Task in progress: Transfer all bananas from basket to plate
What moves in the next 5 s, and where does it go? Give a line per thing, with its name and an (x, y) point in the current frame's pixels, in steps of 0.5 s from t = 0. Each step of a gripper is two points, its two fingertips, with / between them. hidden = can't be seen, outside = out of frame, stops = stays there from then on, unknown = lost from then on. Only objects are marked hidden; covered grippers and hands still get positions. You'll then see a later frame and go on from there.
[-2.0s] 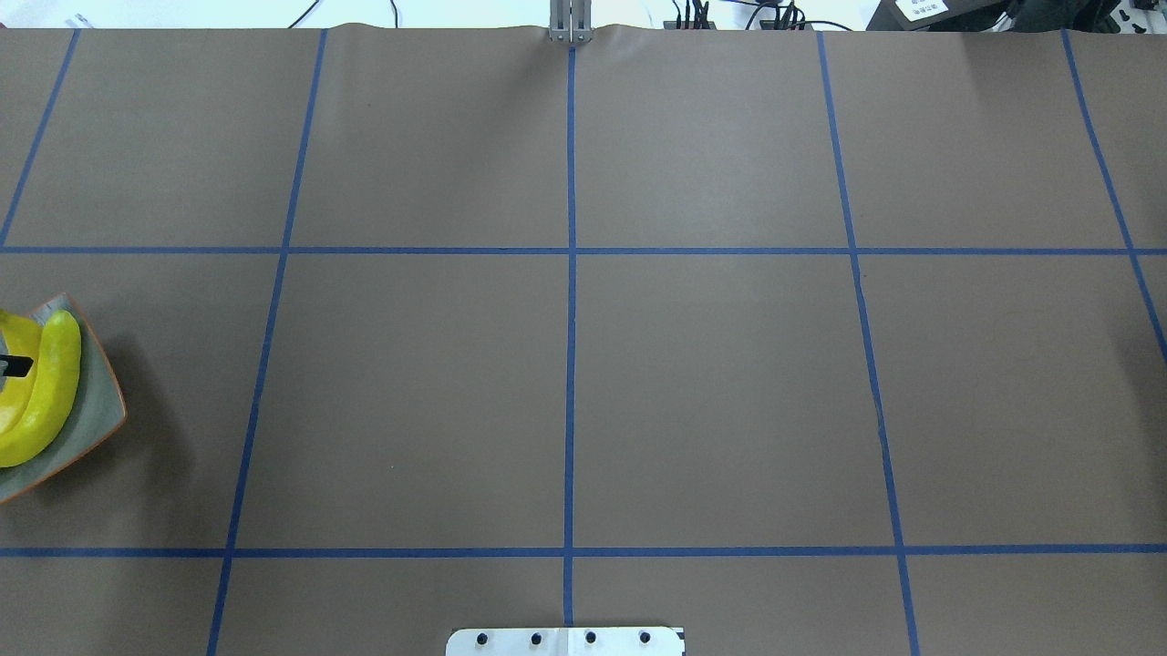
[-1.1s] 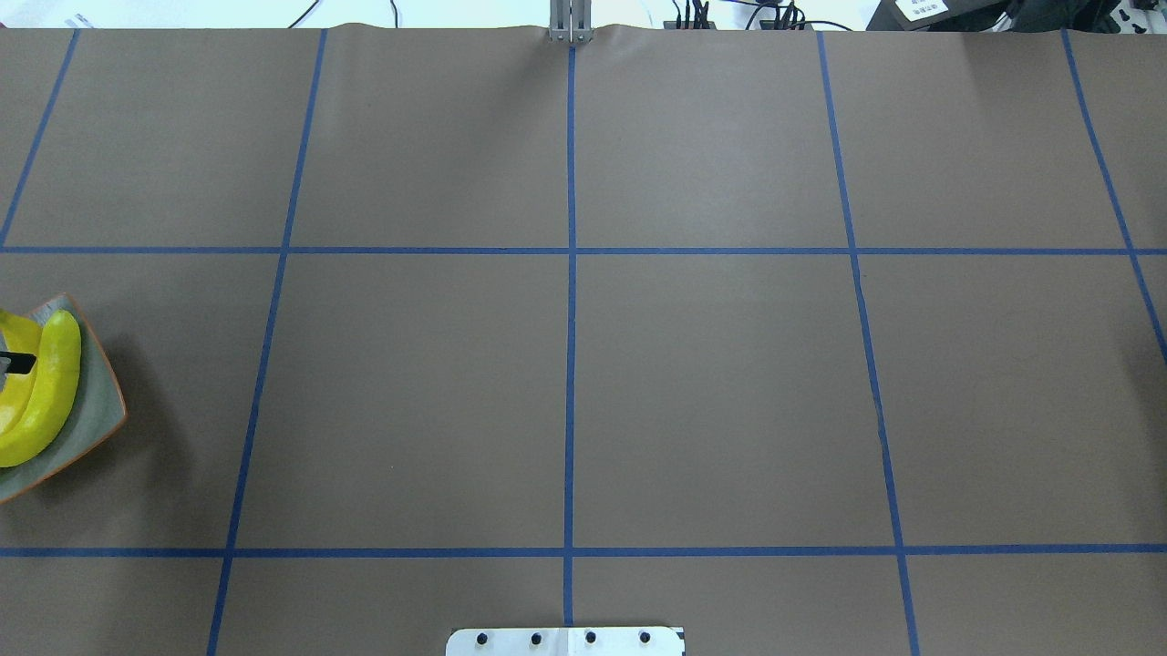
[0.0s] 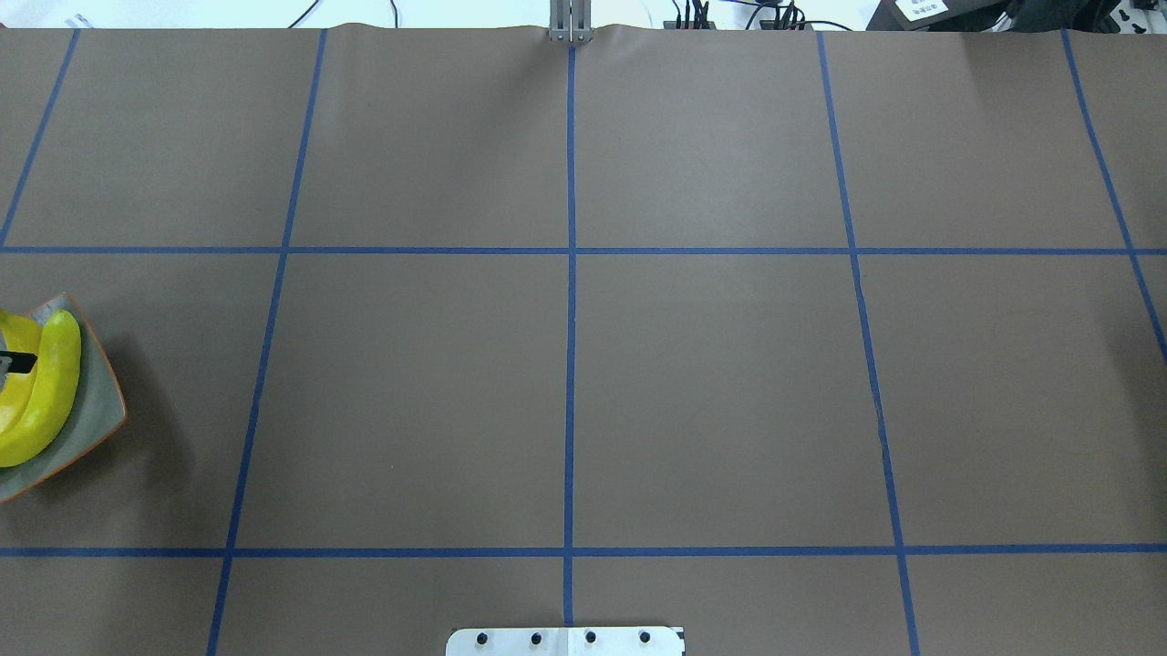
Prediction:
small yellow banana: hidden hidden hidden hidden (650, 184) (513, 190) (467, 199) (425, 215) (416, 219) (418, 228) (313, 269)
robot's left gripper: (12, 327)/(48, 365) (20, 321)/(57, 356) (49, 298)/(87, 327) (99, 257)/(138, 276) (214, 178)/(252, 167) (342, 199)/(381, 175) (385, 223)/(426, 203) (396, 234)/(437, 215) (412, 246)/(446, 233) (424, 248)/(442, 242) (390, 268)/(407, 261)
robot's right gripper: outside outside (1126, 150)/(1163, 152) (815, 135)/(848, 147) (603, 148)/(635, 170) (519, 144)/(552, 171) (463, 155)/(497, 182) (430, 163)/(465, 192) (420, 162)/(455, 192) (421, 162)/(461, 195) (471, 168)/(537, 219)

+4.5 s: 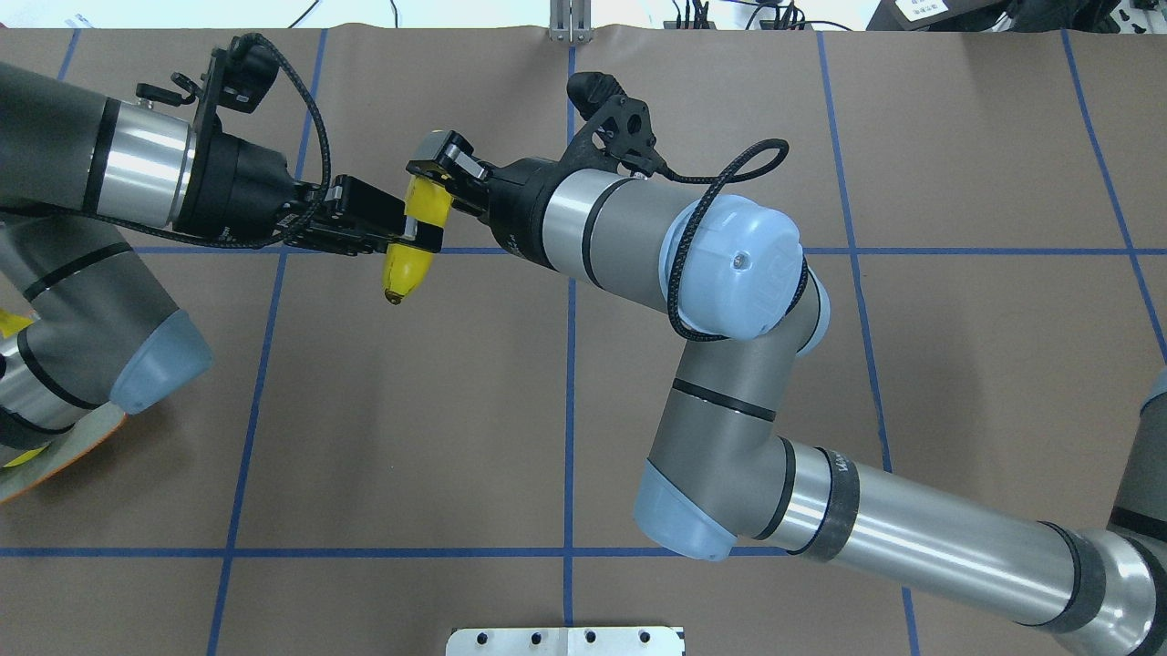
small yellow banana: (418, 228) (312, 269) (207, 311) (85, 333) (16, 306) hidden hidden hidden (4, 374) stops
robot's left gripper: (424, 249)/(442, 242) (389, 268)/(406, 262) (227, 338)/(242, 340) (84, 378)/(100, 389) outside outside outside outside outside outside outside/(11, 371)
robot's right gripper: (421, 162)/(461, 195) (472, 168)/(538, 219) (627, 167)/(693, 204) (790, 173)/(856, 194) (910, 179)/(979, 189) (979, 187)/(1049, 190) (1098, 196)/outside (1138, 205)/outside (1147, 205)/outside outside outside

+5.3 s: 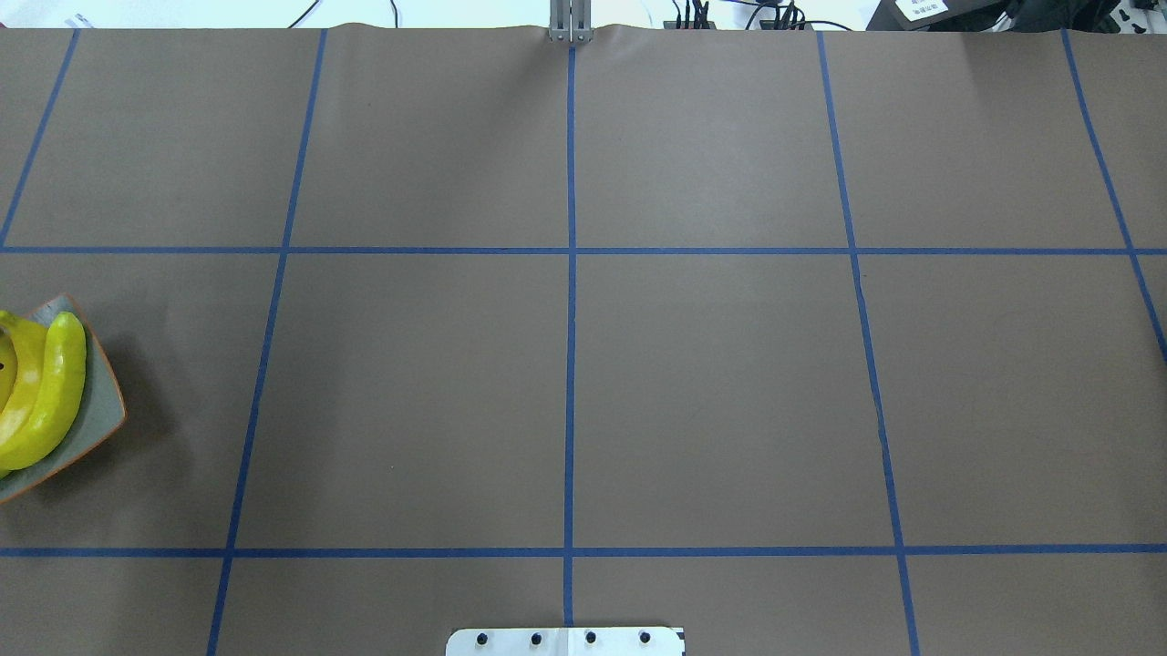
robot's left gripper: outside/(13, 369) outside/(17, 365) outside/(18, 364) outside/(18, 364) outside/(19, 363) outside/(19, 363) outside/(22, 361) outside/(46, 340) (76, 241)/(137, 270) (197, 232)/(251, 248) (375, 254)/(429, 257)
robot's right gripper: outside outside outside outside outside outside outside outside outside (1042, 145)/(1068, 155) (832, 133)/(857, 150)

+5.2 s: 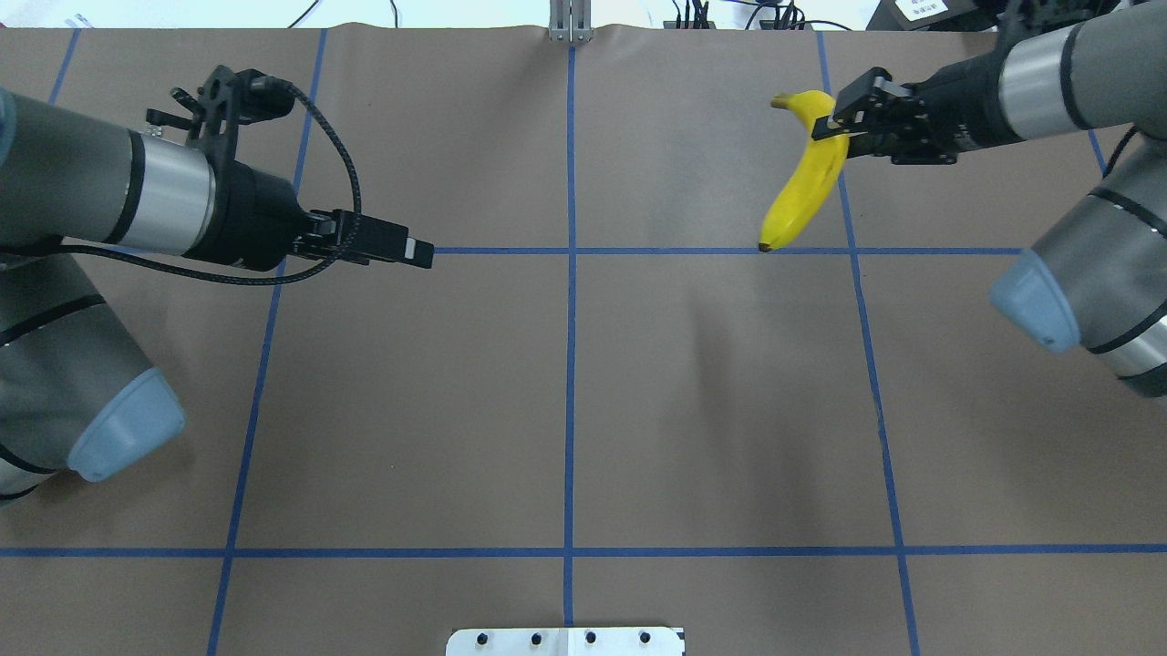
large yellow banana with stem: (808, 171) (605, 203) (546, 253) (529, 267) (512, 282) (496, 292) (480, 293) (334, 337) (174, 352) (21, 317) hidden
robot's left gripper: (408, 264)/(464, 266) (439, 290)/(496, 295) (446, 291)/(502, 297) (453, 302)/(509, 310) (474, 322)/(525, 333) (495, 328)/(518, 334) (449, 344)/(471, 348) (333, 378)/(354, 384) (170, 397)/(191, 408) (14, 371)/(37, 387) outside
robot's right gripper: (768, 136)/(793, 154) (619, 157)/(650, 178) (561, 205)/(596, 224) (531, 220)/(568, 238) (518, 230)/(556, 248) (508, 232)/(560, 256) (526, 202)/(608, 241) (654, 187)/(727, 220) (746, 187)/(818, 208) (774, 186)/(846, 205) (777, 186)/(850, 205)

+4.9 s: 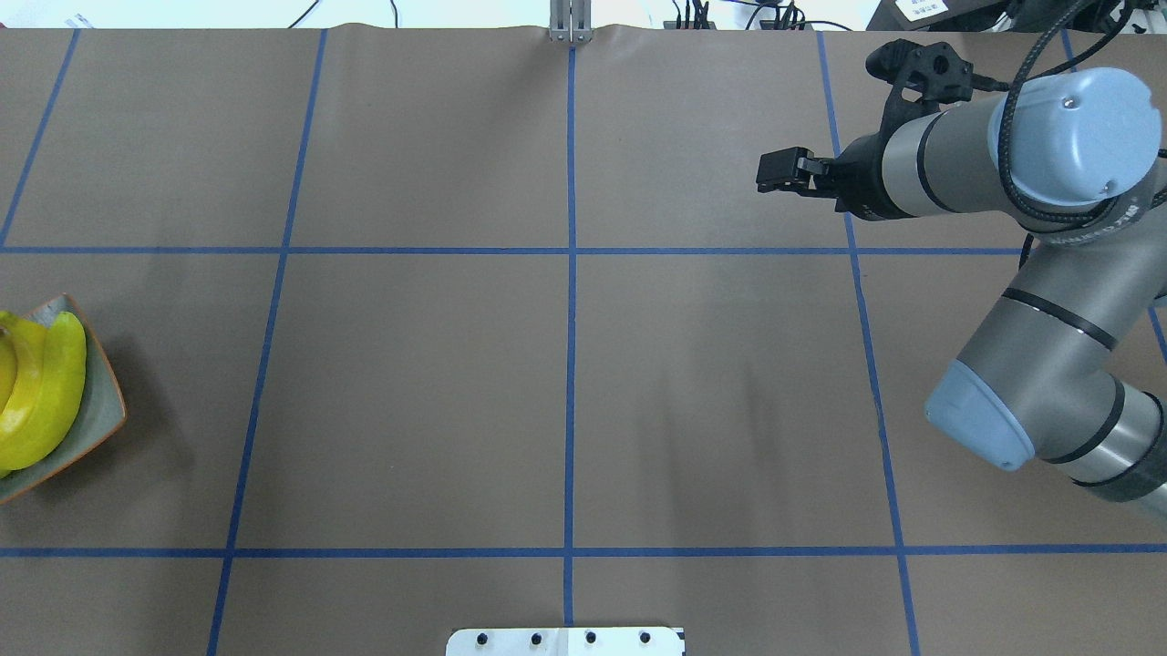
robot's right gripper: (777, 186)/(849, 205) (780, 188)/(852, 206) (780, 189)/(852, 207) (780, 189)/(852, 208) (780, 189)/(852, 208) (795, 184)/(868, 200) (899, 182)/(974, 189) (1090, 199)/outside outside outside outside

